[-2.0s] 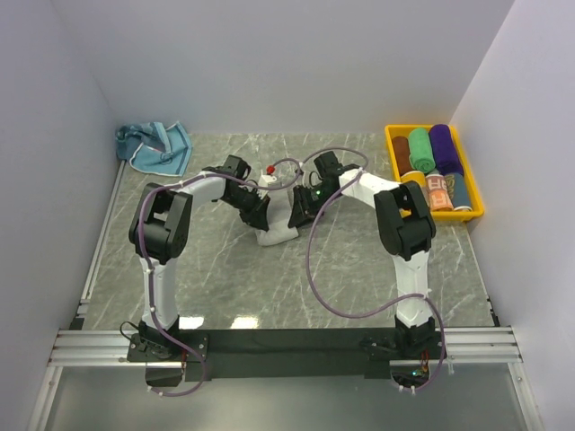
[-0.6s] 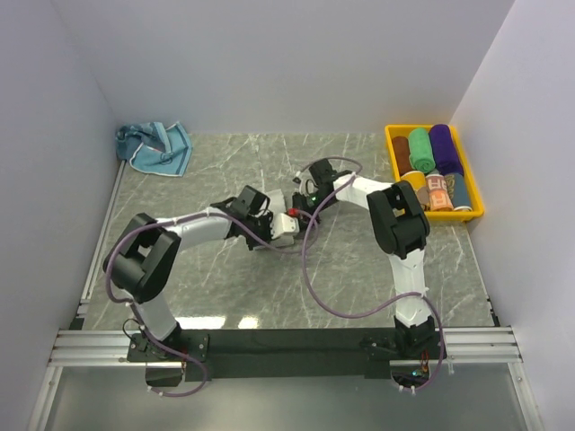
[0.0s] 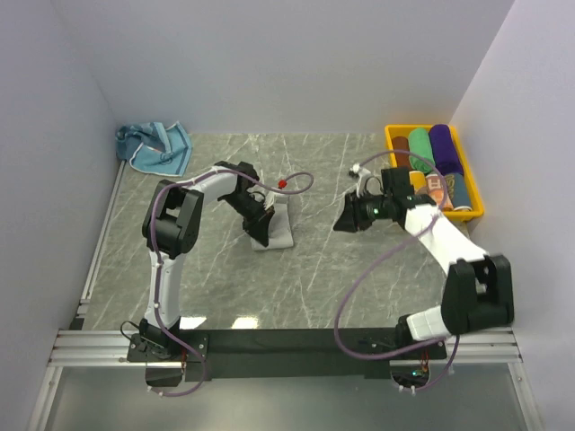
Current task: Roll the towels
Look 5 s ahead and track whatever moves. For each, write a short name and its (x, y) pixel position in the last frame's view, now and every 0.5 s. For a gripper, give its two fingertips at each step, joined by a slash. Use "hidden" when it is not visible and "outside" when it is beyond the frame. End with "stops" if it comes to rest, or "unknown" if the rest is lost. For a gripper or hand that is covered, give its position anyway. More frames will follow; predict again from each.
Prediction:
light grey towel: (273, 224) (270, 244) (270, 250) (269, 250) (269, 253) (267, 256) (268, 257) (269, 254) (270, 249) stops
robot's left gripper: (268, 245)/(268, 246) (266, 264)/(266, 264) (266, 267)/(266, 267) (263, 266)/(264, 266) (227, 234)/(231, 238) (236, 254)/(240, 271) (262, 260)/(262, 278) (265, 270)/(265, 270) (268, 265)/(268, 265) stops
robot's right gripper: (333, 227)/(337, 225) (300, 267)/(303, 253) (279, 270)/(278, 257) (272, 265)/(272, 265) (275, 269)/(275, 269) (270, 270)/(270, 270) (269, 269)/(269, 269) (281, 247)/(286, 247) (338, 209)/(342, 207) (299, 271)/(302, 247) (281, 269)/(279, 255)

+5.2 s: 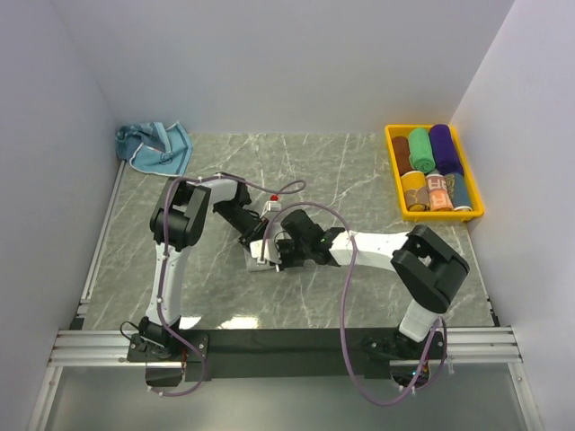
light grey towel: (267, 251) (263, 256) (261, 263) (262, 266) (265, 268) (269, 266) (269, 262) (268, 260) (263, 263) stops
robot's left gripper: (266, 262)/(266, 262) (229, 228)/(232, 230) (217, 244)/(224, 257) (253, 266)/(252, 284) (259, 272)/(259, 272) (264, 275)/(264, 275) (265, 266)/(265, 266) (264, 265)/(265, 265) (252, 251)/(254, 255) (217, 233)/(225, 249) (254, 257)/(254, 280)
robot's right gripper: (277, 260)/(277, 260) (273, 273)/(273, 273) (269, 276)/(269, 276) (270, 275)/(270, 275) (275, 266)/(278, 266) (332, 216)/(337, 212) (314, 259)/(319, 248) (280, 272)/(279, 256) (270, 267)/(270, 267) stops

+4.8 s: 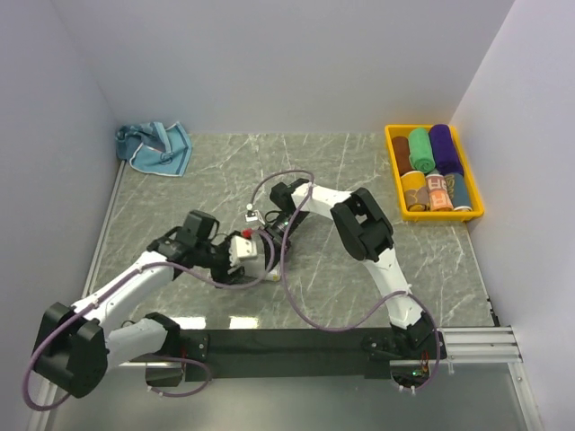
light grey towel: (260, 267) (261, 267) (268, 264) (268, 263) (269, 263) (269, 262) (264, 261) (259, 261) (257, 260) (298, 234) (405, 190)
robot's left gripper: (242, 259)/(244, 281) (257, 264)/(257, 275) (263, 264)/(263, 268) (266, 260)/(266, 261) (267, 261)/(268, 262) (267, 262)/(268, 262) (262, 260)/(263, 260) (233, 255)/(236, 255) (209, 235)/(213, 237) (201, 182)/(211, 190) (228, 176)/(240, 187)
robot's right gripper: (267, 271)/(268, 271) (269, 270)/(270, 270) (310, 226)/(316, 224) (330, 246)/(335, 237) (284, 264)/(287, 248) (271, 272)/(274, 254) (267, 267)/(268, 255) (260, 265)/(261, 255) (260, 266)/(260, 256) (294, 238)/(299, 232) (400, 187)/(409, 187)

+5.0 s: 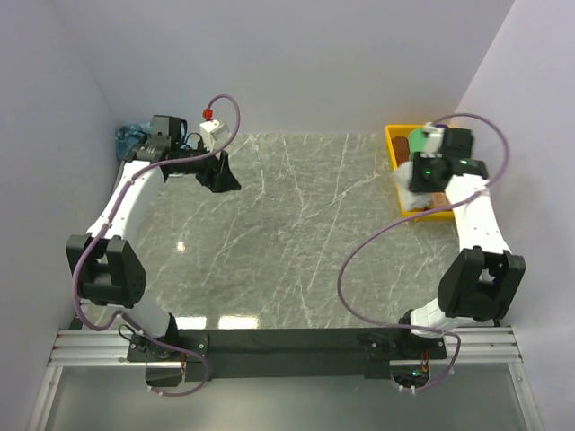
light grey towel: (412, 187) hidden hidden (451, 183) (451, 183) hidden hidden hidden hidden hidden (451, 183)
blue towel with bear print: (155, 148) (155, 148) (155, 148) (155, 148) (155, 148) (155, 148) (154, 148) (153, 148) (202, 162) (290, 188) (330, 199)
robot's left gripper: (229, 175)/(241, 186) (232, 176)/(244, 187) (229, 180)/(244, 191) (228, 180)/(243, 191) (227, 180)/(243, 191) (226, 180)/(242, 191) (192, 147)/(217, 152) (172, 160)/(195, 166) (183, 170)/(183, 170) (283, 219)/(289, 226) (239, 161)/(251, 166)
robot's right gripper: (409, 187)/(419, 188) (464, 194)/(474, 195) (475, 181)/(485, 181) (450, 184)/(459, 183) (448, 185)/(461, 184) (443, 189)/(467, 187) (435, 174)/(463, 172) (409, 172)/(439, 166) (406, 178)/(434, 172) (381, 187)/(403, 184) (359, 196)/(370, 194)

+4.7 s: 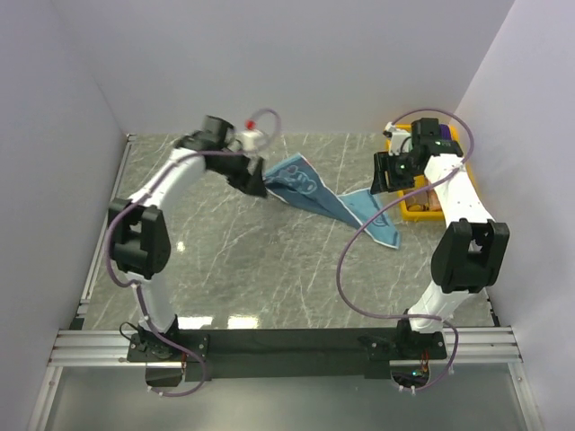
blue towel with bear print: (331, 199) (330, 199) (330, 199) (330, 199) (330, 199) (311, 210) (300, 225) (295, 234) (291, 240) (287, 245) (287, 245)
robot's left gripper: (257, 189)/(269, 197) (244, 173)/(257, 176) (198, 182)/(214, 183) (190, 187)/(206, 190) (187, 190)/(205, 193) (173, 192)/(190, 190) (185, 210)/(197, 209) (205, 207)/(216, 206) (211, 205)/(220, 205) (208, 210)/(218, 210) (212, 205)/(223, 205)
robot's right gripper: (371, 192)/(386, 190) (348, 197)/(357, 195) (317, 161)/(326, 160) (304, 171)/(317, 169) (306, 175)/(306, 175) (265, 173)/(265, 173) (271, 231)/(281, 221) (317, 200)/(323, 197) (319, 228)/(323, 227) (308, 239)/(316, 237) (326, 196)/(338, 193)

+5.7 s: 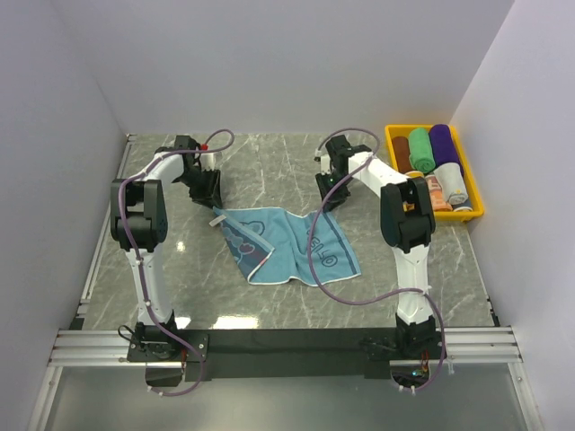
blue towel with bear print: (287, 245) (289, 232) (288, 200) (284, 195) (279, 230) (279, 231) (279, 231) (277, 229) (273, 226) stops
robot's left gripper: (215, 207)/(222, 207) (217, 205)/(217, 205) (207, 153)/(207, 153) (195, 182)/(195, 182) (192, 169)/(200, 172) (229, 207)/(239, 212) (247, 230)/(257, 234) (249, 235)/(253, 237) (205, 235)/(205, 235) (172, 239)/(185, 242) (191, 219)/(195, 220)
robot's right gripper: (325, 211)/(329, 210) (334, 207)/(334, 207) (372, 139)/(372, 139) (387, 164)/(387, 164) (349, 187)/(355, 186) (342, 206)/(344, 206) (335, 227)/(336, 227) (339, 230)/(340, 230) (341, 231)/(342, 231) (343, 232)/(350, 230) (345, 242)/(350, 240)

